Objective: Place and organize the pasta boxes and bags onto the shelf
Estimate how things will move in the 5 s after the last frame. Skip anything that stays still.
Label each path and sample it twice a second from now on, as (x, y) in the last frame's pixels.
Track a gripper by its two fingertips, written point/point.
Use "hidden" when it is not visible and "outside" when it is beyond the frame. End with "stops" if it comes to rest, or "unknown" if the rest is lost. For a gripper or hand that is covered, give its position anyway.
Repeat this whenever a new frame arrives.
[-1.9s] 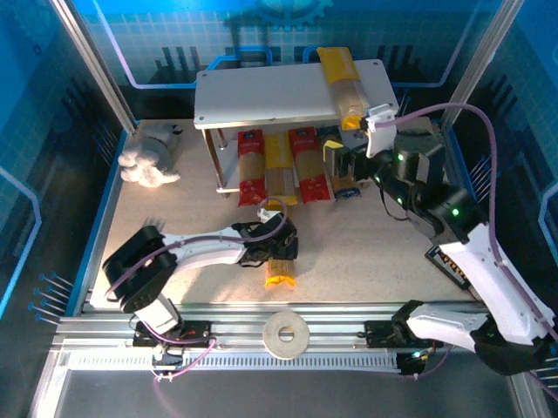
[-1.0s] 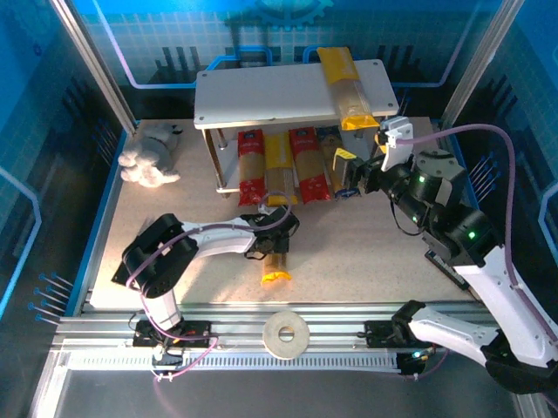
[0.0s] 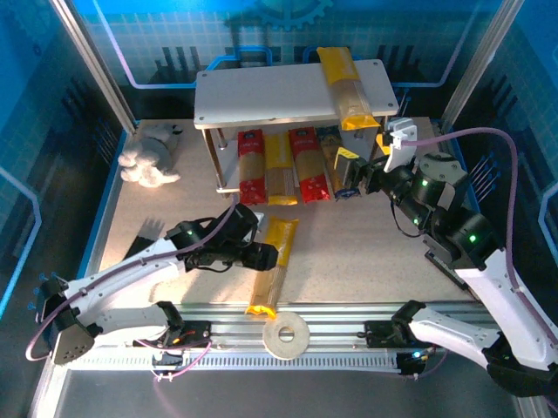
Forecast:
yellow spaghetti bag: (272, 266) (272, 266) (272, 266) (271, 253) (269, 221) (268, 189) (284, 130) (298, 83) (300, 72) (300, 72) (302, 81)
robot's left gripper: (252, 255)/(273, 259) (252, 265)/(281, 273) (257, 266)/(286, 276) (263, 269)/(276, 273) (264, 270)/(268, 271) (260, 216)/(265, 217) (285, 131)/(290, 132) (293, 88)/(298, 89) (297, 82)/(302, 83) (295, 80)/(303, 80) (281, 82)/(301, 81)
robot's right gripper: (342, 150)/(377, 138) (342, 153)/(376, 142) (345, 156)/(379, 145) (343, 155)/(377, 144) (343, 154)/(378, 143) (345, 152)/(382, 142) (340, 155)/(376, 145) (328, 160)/(362, 148) (324, 161)/(358, 149) (327, 162)/(361, 151) (328, 163)/(362, 151)

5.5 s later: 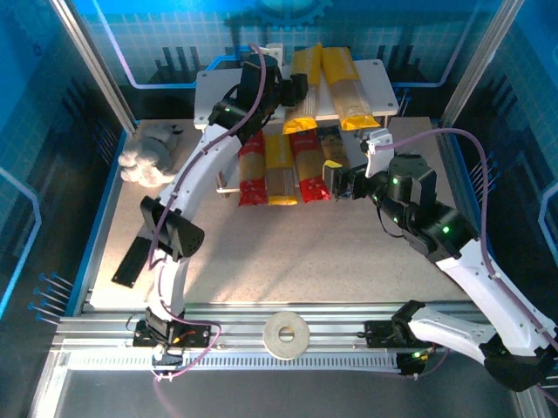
robot's left gripper: (276, 80)/(300, 79) (261, 92)/(273, 94) (267, 119)/(278, 122) (275, 119)/(286, 122) (275, 119)/(288, 122) (277, 119)/(290, 122) (278, 118)/(292, 122) (305, 120)/(319, 124) (294, 118)/(310, 123) (246, 126)/(263, 130) (223, 151)/(241, 154)
robot's right gripper: (330, 162)/(365, 151) (346, 157)/(382, 148) (361, 151)/(400, 146) (361, 151)/(400, 146) (359, 153)/(398, 147) (359, 153)/(397, 148) (358, 154)/(397, 148) (358, 154)/(396, 148) (357, 154)/(395, 148) (377, 126)/(397, 128) (392, 108)/(407, 115)

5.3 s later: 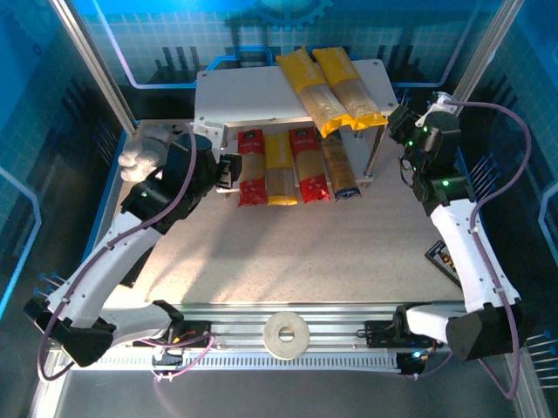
robot's left gripper: (217, 154)/(236, 157) (216, 153)/(234, 157) (214, 155)/(233, 158) (211, 155)/(231, 159) (208, 159)/(229, 162) (193, 193)/(216, 193) (171, 198)/(202, 191) (179, 201)/(209, 199) (181, 194)/(211, 194) stops
robot's right gripper: (400, 109)/(407, 113) (388, 113)/(389, 114) (381, 113)/(382, 114) (374, 114)/(375, 114) (374, 112)/(386, 119) (412, 147)/(437, 157) (396, 176)/(426, 190) (390, 183)/(419, 195) (377, 199)/(407, 205) (367, 198)/(397, 198) (366, 196)/(396, 195)

